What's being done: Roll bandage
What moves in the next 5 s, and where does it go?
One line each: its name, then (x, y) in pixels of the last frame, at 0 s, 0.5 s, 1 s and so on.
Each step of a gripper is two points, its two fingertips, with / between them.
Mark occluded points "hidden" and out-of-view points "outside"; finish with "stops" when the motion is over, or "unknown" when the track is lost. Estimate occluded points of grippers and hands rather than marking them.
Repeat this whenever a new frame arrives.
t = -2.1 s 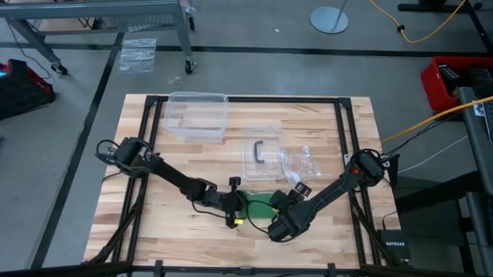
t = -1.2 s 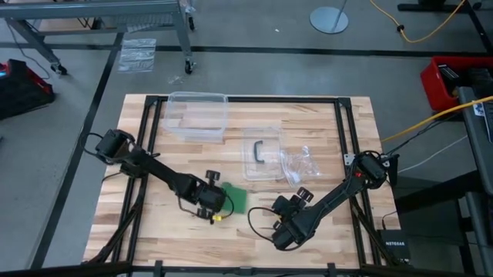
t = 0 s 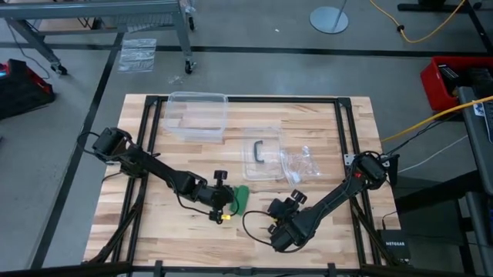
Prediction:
green bandage: (237, 200) (237, 200) (238, 200) (240, 198) (241, 197) (240, 197) (241, 194) (242, 189) stops
robot's left gripper: (233, 197)/(233, 197) (234, 191)/(234, 197) (230, 204)/(230, 212) (236, 201)/(236, 209) (237, 204)/(238, 212) (240, 204)/(242, 212) (241, 198)/(243, 206) (242, 191)/(243, 198) stops
robot's right gripper: (278, 210)/(283, 203) (287, 206)/(292, 199) (294, 202)/(299, 195) (293, 202)/(298, 195) (281, 205)/(287, 198) (277, 203)/(282, 197) (275, 205)/(281, 198) (274, 208)/(279, 201) (273, 208)/(279, 201) (270, 209)/(275, 202) (270, 210)/(275, 203)

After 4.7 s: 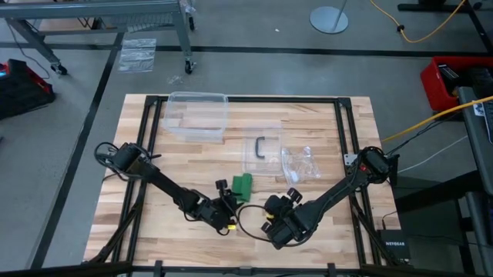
green bandage: (242, 188) (243, 186) (243, 185) (245, 183) (246, 181) (247, 178) (248, 177) (249, 175) (250, 176) (248, 179) (244, 187)
clear plastic lid with handle: (263, 149) (263, 148) (263, 148) (264, 146) (264, 144) (265, 142) (266, 141) stops
robot's left gripper: (242, 195)/(244, 202) (244, 189)/(246, 196) (246, 189)/(248, 196) (246, 192)/(248, 200) (245, 188)/(247, 195) (245, 183)/(247, 189) (245, 184)/(248, 190) (245, 179)/(249, 184) (247, 181)/(247, 181) (241, 184)/(241, 184) (231, 193)/(231, 193)
robot's right gripper: (269, 209)/(275, 202) (270, 210)/(275, 203) (270, 210)/(275, 203) (270, 210)/(275, 203) (268, 211)/(274, 204) (268, 211)/(274, 204) (268, 211)/(274, 204) (267, 211)/(272, 204) (267, 211)/(273, 204) (268, 211)/(273, 204) (260, 205)/(265, 198)

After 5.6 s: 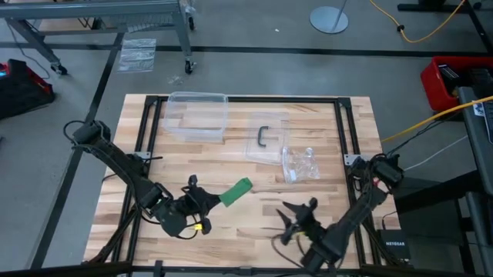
green bandage: (235, 192) (240, 198) (245, 209) (244, 213) (242, 221) (243, 224) (242, 225) (245, 212) (247, 188) (248, 180) (250, 172)
robot's left gripper: (225, 197)/(225, 197) (232, 204)/(232, 204) (235, 213)/(235, 213) (232, 218)/(232, 218) (231, 225)/(231, 225) (232, 227)/(232, 227) (230, 229)/(230, 229) (232, 210)/(232, 210) (236, 190)/(236, 190) (238, 183)/(238, 183) (240, 174)/(240, 174)
robot's right gripper: (278, 210)/(284, 203) (283, 207)/(288, 202) (279, 200)/(286, 197) (265, 203)/(271, 197) (266, 209)/(272, 202) (246, 221)/(252, 212) (259, 221)/(264, 212) (295, 216)/(296, 213) (290, 196)/(290, 196) (283, 191)/(283, 191) (263, 194)/(263, 194)

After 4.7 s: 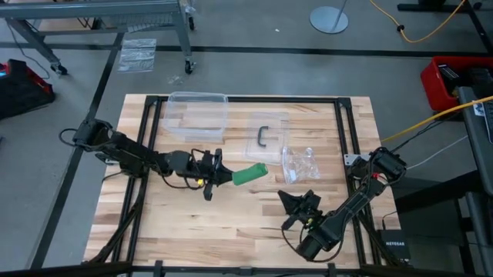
green bandage: (250, 174) (250, 170) (243, 153) (237, 143) (236, 143) (236, 145) (235, 148) (234, 152) stops
robot's left gripper: (239, 177)/(239, 177) (240, 173)/(240, 173) (240, 167)/(240, 167) (229, 154)/(229, 154) (228, 153)/(228, 153) (228, 155)/(228, 155) (227, 158)/(227, 158) (224, 163)/(224, 163) stops
robot's right gripper: (278, 191)/(278, 191) (238, 203)/(238, 203) (226, 181)/(226, 180) (250, 149)/(250, 149) (253, 142)/(253, 142) (250, 142)/(251, 138) (248, 152)/(250, 144) (247, 155)/(247, 146) (246, 154)/(246, 146) (241, 157)/(240, 148) (237, 164)/(235, 156)

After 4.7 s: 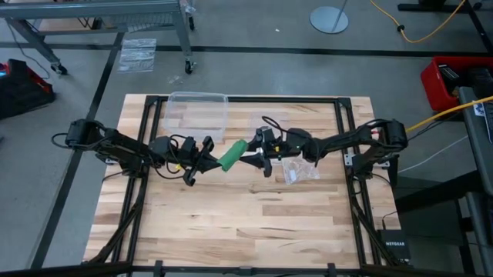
green bandage: (233, 155) (233, 155) (234, 155) (237, 162) (243, 178) (253, 193) (263, 207) (266, 211) (269, 214) stops
robot's left gripper: (223, 165)/(223, 165) (223, 165)/(223, 165) (223, 165)/(223, 165) (225, 162)/(225, 162) (228, 166)/(228, 166) (226, 173)/(226, 173) (221, 190)/(221, 190) (233, 195)/(233, 195) (261, 200)/(261, 200) (265, 206)/(265, 206) (264, 204)/(264, 204)
robot's right gripper: (238, 159)/(237, 150) (236, 163)/(235, 158) (237, 165)/(237, 164) (243, 181)/(243, 181) (253, 200)/(253, 200) (264, 212)/(264, 212) (272, 215)/(272, 215) (280, 227)/(280, 227) (284, 233)/(284, 233) (289, 239)/(289, 239) (303, 253)/(303, 253)

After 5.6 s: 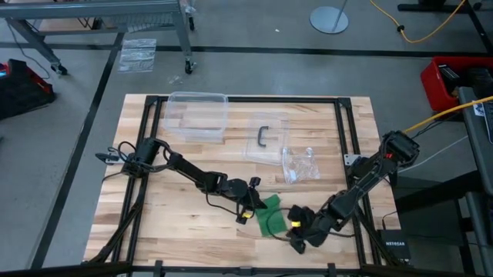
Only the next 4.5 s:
green bandage: (270, 215) (270, 217) (274, 220) (277, 222) (277, 223) (278, 227) (284, 242) (283, 240) (279, 234) (275, 229)
robot's left gripper: (266, 205)/(266, 205) (266, 204)/(266, 204) (266, 203)/(266, 203) (265, 202)/(265, 202) (267, 203)/(267, 203) (270, 208)/(270, 208) (269, 211)/(269, 211) (265, 240)/(265, 240) (268, 244)/(268, 244) (270, 235)/(270, 235)
robot's right gripper: (286, 234)/(286, 234) (282, 229)/(282, 229) (294, 244)/(294, 243) (300, 248)/(300, 248) (298, 247)/(299, 246) (294, 242)/(294, 242) (294, 242)/(294, 242) (292, 241)/(292, 241) (284, 233)/(284, 233) (279, 234)/(279, 234)

